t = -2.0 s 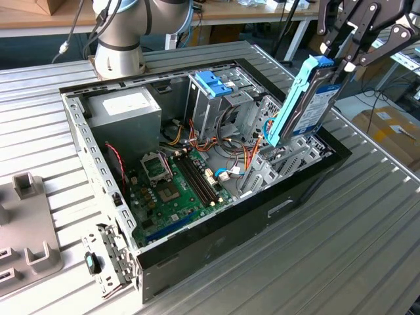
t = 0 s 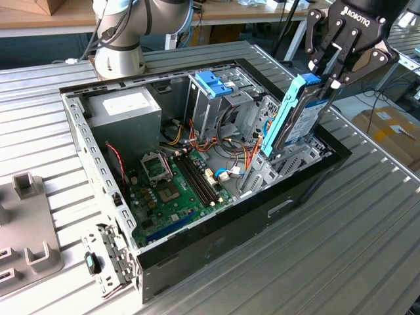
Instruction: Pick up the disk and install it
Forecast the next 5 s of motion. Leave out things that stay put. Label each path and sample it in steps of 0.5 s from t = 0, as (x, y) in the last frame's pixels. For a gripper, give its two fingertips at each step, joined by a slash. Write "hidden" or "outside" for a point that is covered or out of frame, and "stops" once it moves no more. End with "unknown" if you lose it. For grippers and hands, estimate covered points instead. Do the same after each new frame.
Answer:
hard disk in blue caddy: (304, 113) (303, 115) (303, 116) (302, 116) (301, 117) (301, 117) (301, 117) (301, 117) (299, 121) (297, 124) (295, 128)
gripper: (314, 85)/(325, 95) (313, 87)/(324, 97) (312, 89)/(323, 99) (311, 90)/(322, 99) (310, 90)/(321, 100) (310, 90)/(321, 100) (310, 90)/(322, 100) (311, 90)/(322, 100) (309, 93)/(320, 102) (306, 99)/(317, 108) (303, 104)/(313, 113)

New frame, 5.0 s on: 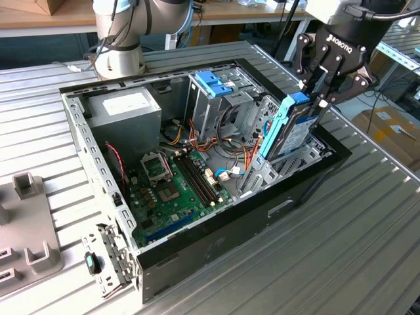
hard disk in blue caddy: (295, 128) (291, 135) (288, 139) (286, 144) (283, 148) (282, 151) (280, 154) (279, 156) (276, 162) (272, 167) (272, 167)
gripper: (303, 104)/(313, 113) (299, 110)/(309, 119) (295, 116)/(305, 126) (293, 120)/(302, 130) (290, 125)/(299, 134) (287, 131)/(295, 140) (286, 133)/(294, 142) (284, 136)/(293, 145) stops

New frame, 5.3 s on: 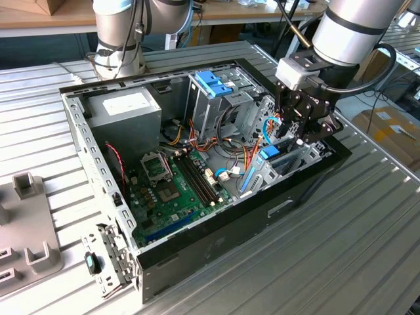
gripper: (283, 135)/(294, 146) (284, 133)/(295, 145) (284, 133)/(295, 144) (285, 132)/(296, 143) (285, 131)/(296, 143) (285, 131)/(296, 143) (284, 130)/(295, 142) (283, 130)/(294, 141) (283, 129)/(294, 140) (285, 124)/(296, 136) (287, 120)/(299, 132)

